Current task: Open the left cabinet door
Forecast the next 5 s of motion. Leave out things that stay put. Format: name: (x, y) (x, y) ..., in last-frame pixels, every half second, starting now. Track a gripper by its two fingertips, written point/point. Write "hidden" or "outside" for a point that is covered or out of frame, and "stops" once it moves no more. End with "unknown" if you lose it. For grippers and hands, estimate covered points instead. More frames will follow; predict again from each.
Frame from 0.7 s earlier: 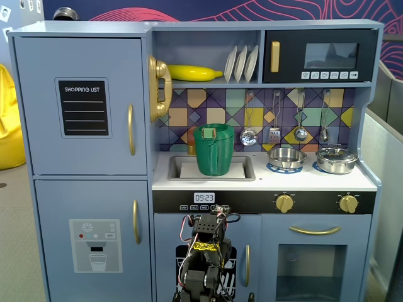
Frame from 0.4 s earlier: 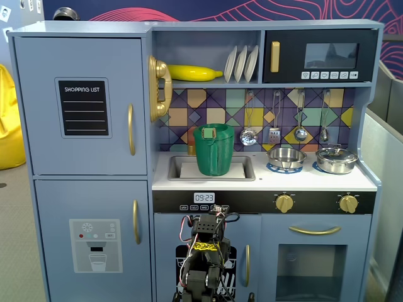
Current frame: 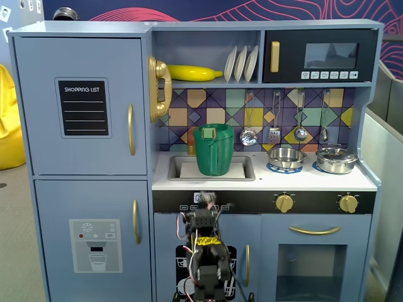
blue cabinet door with shopping list: (84, 106) (84, 106) (84, 106) (84, 106) (80, 110) (78, 112) (78, 112) (54, 120) (41, 123) stops
gripper: (207, 255)/(207, 254) (176, 159)/(171, 160) (146, 129)/(136, 132) (132, 130)/(122, 134) (110, 133)/(101, 137) (136, 130)/(128, 133) (151, 136)/(143, 137) (96, 151)/(90, 155) (187, 194)/(182, 194) (207, 261)/(202, 260) (210, 270)/(209, 269)

